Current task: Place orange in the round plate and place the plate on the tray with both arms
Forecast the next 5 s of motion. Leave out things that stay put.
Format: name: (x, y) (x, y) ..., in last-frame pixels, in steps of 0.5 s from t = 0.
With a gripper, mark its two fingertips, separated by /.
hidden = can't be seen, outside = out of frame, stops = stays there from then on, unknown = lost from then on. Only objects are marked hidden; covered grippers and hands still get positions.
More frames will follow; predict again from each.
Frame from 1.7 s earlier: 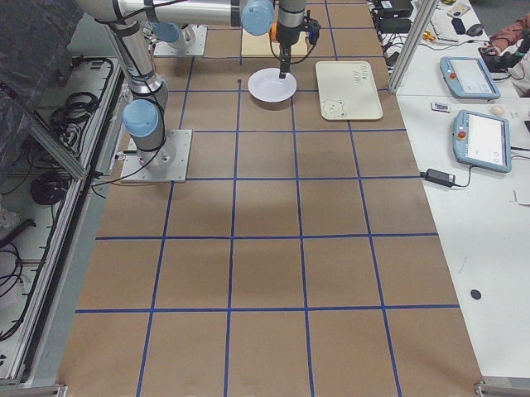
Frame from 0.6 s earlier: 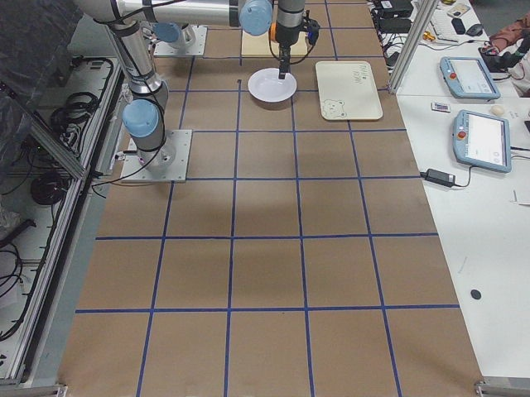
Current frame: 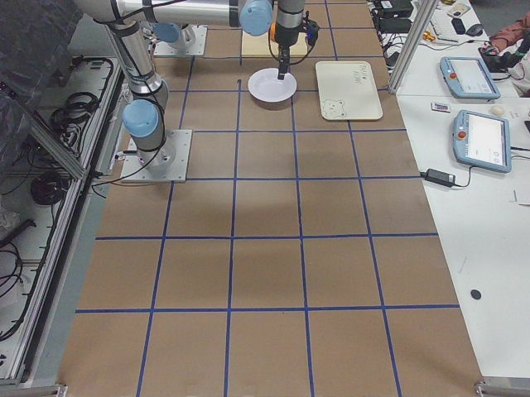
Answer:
robot's left gripper: outside outside outside outside outside/(269, 2) (276, 4)/(268, 13) (278, 15)/(269, 24) (280, 21)/(271, 30) (279, 27)/(272, 34) (283, 25)/(275, 32) (289, 21)/(286, 29)

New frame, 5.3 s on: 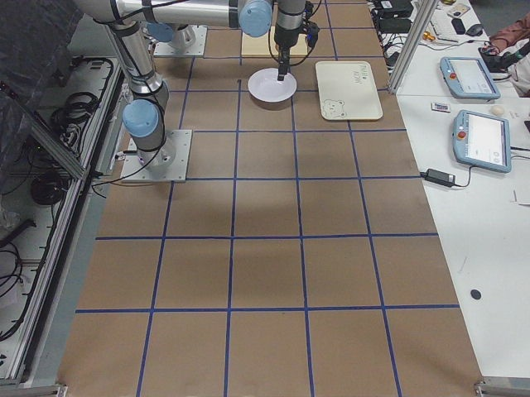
robot's left gripper: (284, 37)/(284, 45) (277, 64)/(277, 71) (275, 71)/(276, 81) (281, 66)/(281, 75) (285, 35)/(287, 45) (280, 7)/(281, 18) outside/(282, 6) outside stops
robot's right gripper: (280, 64)/(280, 80) (284, 71)/(283, 88) (286, 74)/(285, 92) (289, 74)/(289, 93) (293, 81)/(294, 101) (294, 84)/(296, 105) (292, 90)/(295, 110) (289, 90)/(293, 109) (285, 90)/(289, 107) (284, 89)/(287, 103) (283, 90)/(285, 101)

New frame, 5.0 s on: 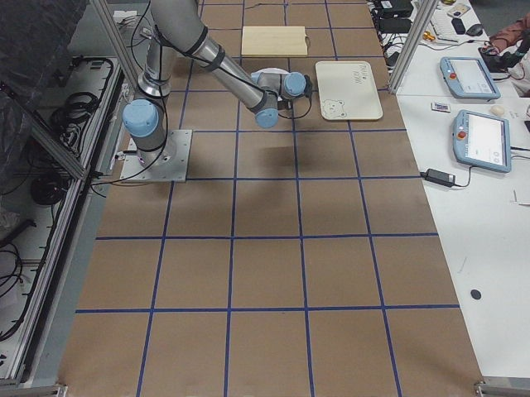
orange: hidden hidden (287, 74) (301, 69) (320, 63) (333, 62) (335, 70) (337, 77) (340, 83) (344, 85) (347, 88)
white round plate: (272, 85) (274, 81) (276, 77) (291, 71) (311, 65) (326, 65) (332, 74) (339, 83) (343, 87) stops
robot's right gripper: (282, 91)/(285, 101) (283, 96)/(283, 98) (285, 91)/(285, 93) (293, 82)/(293, 84) (319, 74)/(319, 76) (343, 83)/(343, 85) (353, 94)/(353, 96) (353, 98)/(353, 99) (353, 98)/(354, 100) (356, 87)/(361, 104) (357, 83)/(362, 103)

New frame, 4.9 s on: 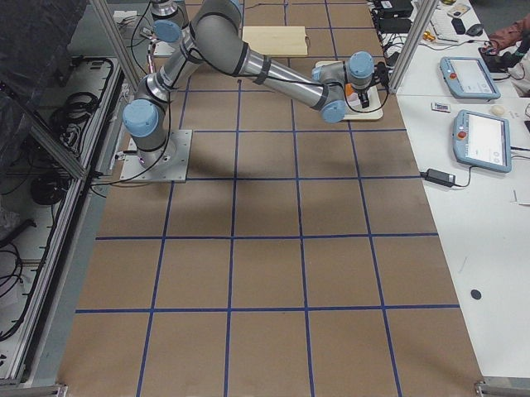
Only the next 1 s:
robot's right gripper: (358, 84)/(363, 103) (339, 80)/(344, 99) (307, 75)/(309, 93)

